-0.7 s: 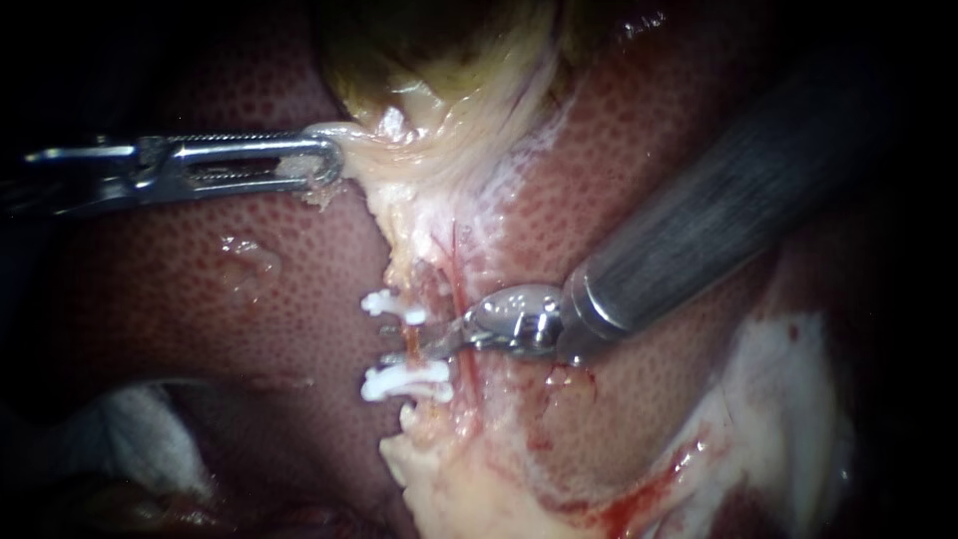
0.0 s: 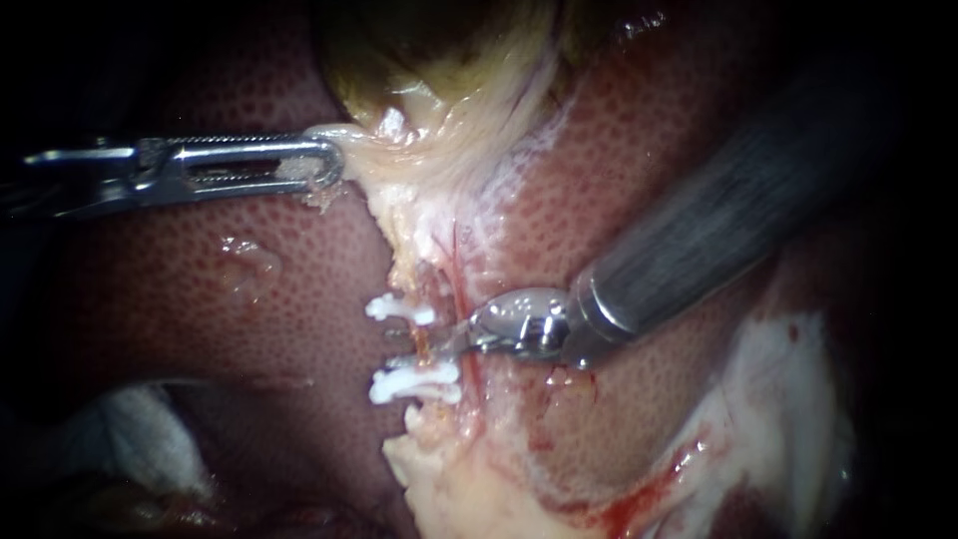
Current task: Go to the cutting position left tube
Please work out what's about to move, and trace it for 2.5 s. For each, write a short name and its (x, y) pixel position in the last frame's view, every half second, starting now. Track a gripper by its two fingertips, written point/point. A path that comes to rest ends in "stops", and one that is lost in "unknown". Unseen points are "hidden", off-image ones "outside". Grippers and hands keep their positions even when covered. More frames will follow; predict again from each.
right gripper: (386, 332)/(386, 365) (418, 311)/(422, 360) (435, 302)/(444, 365) (395, 328)/(403, 391) (374, 325)/(375, 391) (357, 322)/(356, 387)

